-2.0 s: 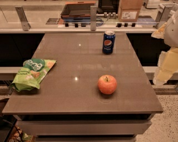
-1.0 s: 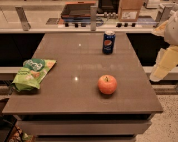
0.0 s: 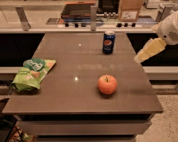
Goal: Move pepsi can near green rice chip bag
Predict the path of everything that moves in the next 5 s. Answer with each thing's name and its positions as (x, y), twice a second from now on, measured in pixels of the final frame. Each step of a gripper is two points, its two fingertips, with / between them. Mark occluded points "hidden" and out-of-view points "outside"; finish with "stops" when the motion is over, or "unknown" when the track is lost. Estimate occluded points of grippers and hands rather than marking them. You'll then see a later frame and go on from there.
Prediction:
robot gripper: (137, 60)/(152, 29) (129, 51)/(149, 25) (122, 47)/(143, 24) (115, 45)/(135, 25) (108, 46)/(127, 27) (105, 46)/(122, 29) (104, 46)/(122, 29) (103, 45)/(118, 32) (102, 45)/(114, 34) (103, 43)/(110, 35) (102, 42)/(108, 36)

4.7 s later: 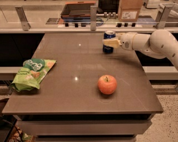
blue pepsi can: (109, 42) (107, 41) (105, 41) (103, 40) (98, 40) (89, 43) (79, 48) (68, 54) (62, 59) (57, 65) (53, 71)
robot gripper: (103, 42)/(109, 36) (102, 42)/(107, 36) (100, 41)/(106, 35) (98, 41)/(104, 35) (92, 40)/(98, 33) (83, 44)/(89, 36) (72, 49)/(78, 40) (60, 55)/(67, 46) (54, 62)/(60, 52) (49, 68)/(56, 58) (44, 75)/(51, 64)

